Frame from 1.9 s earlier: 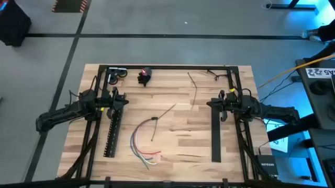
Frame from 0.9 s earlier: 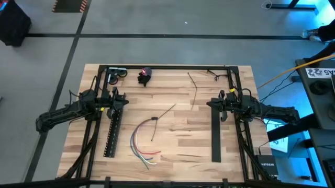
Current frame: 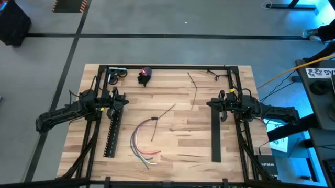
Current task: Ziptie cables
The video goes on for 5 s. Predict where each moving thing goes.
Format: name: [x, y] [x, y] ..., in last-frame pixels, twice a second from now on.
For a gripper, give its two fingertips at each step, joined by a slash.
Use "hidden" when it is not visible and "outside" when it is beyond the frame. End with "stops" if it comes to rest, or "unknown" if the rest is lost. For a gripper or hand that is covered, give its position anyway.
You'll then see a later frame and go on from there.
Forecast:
black zip tie: [159, 119] [159, 119] [159, 119] [159, 119] [159, 119] [159, 119] [159, 119] [159, 119] [159, 119] [159, 119] [170, 120]
robot's left gripper: [130, 103]/[130, 103] [130, 103]/[130, 103] [130, 103]/[130, 103] [129, 102]/[129, 103] [126, 91]/[126, 91] [144, 96]/[144, 96] [162, 125]/[162, 125] [157, 127]/[160, 129] [152, 133]/[156, 135] [153, 131]/[155, 133] [159, 130]/[159, 130]
robot's right gripper: [206, 104]/[206, 103] [206, 104]/[206, 103] [206, 104]/[206, 103] [206, 104]/[206, 103] [209, 93]/[209, 93] [208, 95]/[208, 95] [207, 102]/[207, 102] [206, 104]/[206, 104] [203, 109]/[203, 106] [203, 110]/[203, 106] [204, 106]/[204, 102]

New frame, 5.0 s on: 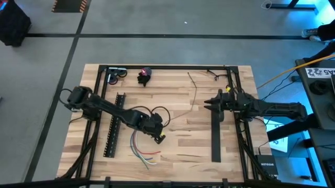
black zip tie: [170, 120] [183, 105] [190, 98] [194, 92] [194, 91] [195, 89] [196, 89] [194, 93] [193, 93] [192, 91] [192, 89]
robot's left gripper: [159, 130]/[159, 130] [167, 115]/[167, 115] [182, 106]/[182, 106] [184, 105]/[184, 105] [184, 105]/[184, 105] [183, 102]/[184, 106] [187, 103]/[185, 107] [192, 105]/[189, 108] [195, 110]/[194, 113] [195, 107]/[195, 108] [198, 93]/[198, 93]
robot's right gripper: [204, 106]/[204, 102] [208, 101]/[208, 97] [202, 97]/[201, 92] [198, 89]/[198, 84] [199, 87]/[199, 86] [197, 85]/[197, 85] [195, 85]/[195, 85] [193, 86]/[193, 86] [191, 87]/[191, 87] [191, 85]/[191, 85] [190, 75]/[190, 75]

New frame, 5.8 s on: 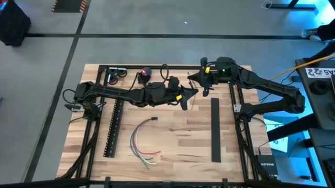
robot's left gripper: [198, 93]/[198, 93] [197, 94]/[197, 94] [197, 94]/[197, 94] [197, 92]/[197, 92] [197, 91]/[197, 91] [197, 89]/[197, 89] [198, 89]/[198, 89] [198, 89]/[198, 89] [199, 93]/[199, 93] [195, 100]/[195, 100] [194, 95]/[194, 95]
robot's right gripper: [189, 76]/[189, 76] [188, 76]/[188, 76] [188, 76]/[188, 76] [188, 75]/[188, 75] [188, 76]/[188, 76] [188, 72]/[188, 72] [188, 69]/[188, 69] [188, 69]/[188, 69] [188, 72]/[188, 72] [193, 82]/[193, 82] [189, 86]/[189, 86]

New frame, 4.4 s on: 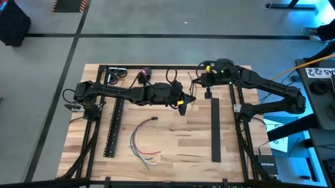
robot's left gripper: [195, 100]/[195, 100] [194, 96]/[194, 96] [195, 96]/[195, 96] [194, 93]/[194, 93] [194, 91]/[194, 91] [193, 90]/[193, 90] [193, 91]/[193, 91] [193, 91]/[193, 91] [193, 91]/[193, 91] [193, 92]/[193, 92] [187, 92]/[187, 92]
robot's right gripper: [192, 81]/[192, 81] [190, 84]/[190, 84] [188, 86]/[188, 86] [188, 88]/[188, 88] [188, 85]/[188, 85] [189, 86]/[189, 85] [190, 81]/[190, 78] [195, 83]/[195, 78] [185, 90]/[184, 85] [185, 86]/[185, 86] [191, 79]/[191, 79]

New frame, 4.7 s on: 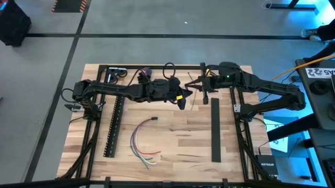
black zip tie: [186, 87] [186, 86] [184, 89] [182, 95] [186, 102] [186, 107] [187, 105] [187, 105] [184, 107] [180, 109] [177, 113]
multicolored cable bundle: [139, 142] [139, 142] [139, 142] [139, 142] [139, 142] [139, 142] [139, 142] [139, 142] [142, 141] [146, 138] [149, 137]
robot's left gripper: [191, 92]/[191, 92] [184, 94]/[184, 94] [184, 94]/[184, 94] [179, 101]/[179, 101] [185, 108]/[185, 108] [186, 110]/[186, 110] [172, 107]/[172, 111] [149, 116]/[150, 120] [148, 119]/[148, 121] [159, 118]/[160, 118] [164, 115]/[164, 115]
robot's right gripper: [186, 84]/[186, 84] [193, 76]/[193, 76] [198, 72]/[198, 69] [197, 97]/[198, 91] [182, 100]/[182, 96] [182, 102]/[182, 101] [185, 101]/[185, 101] [185, 101]/[185, 101] [184, 102]/[184, 102] [181, 107]/[181, 107] [176, 113]/[176, 113]

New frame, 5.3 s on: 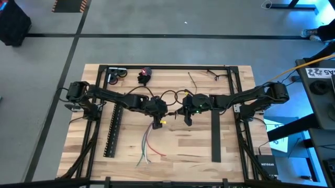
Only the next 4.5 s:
black zip tie: [176, 115] [176, 115] [176, 116] [174, 116] [172, 114] [170, 112] [170, 111] [171, 111] [173, 114] [174, 118]
multicolored cable bundle: [149, 136] [150, 136] [153, 135] [155, 134] [155, 135] stops
robot's left gripper: [165, 115]/[165, 115] [168, 119]/[168, 119] [172, 116]/[172, 116] [174, 117]/[174, 117] [173, 119]/[173, 119] [173, 119]/[173, 119] [173, 117]/[173, 117] [173, 117]/[173, 119] [167, 114]/[168, 119] [168, 117]/[169, 122]
robot's right gripper: [175, 112]/[175, 112] [175, 112]/[175, 112] [175, 112]/[175, 112] [174, 112]/[174, 112] [174, 112]/[174, 111] [177, 116]/[178, 111] [178, 120]/[180, 115] [180, 118]/[180, 118] [186, 124]/[188, 118] [187, 121]/[189, 114]

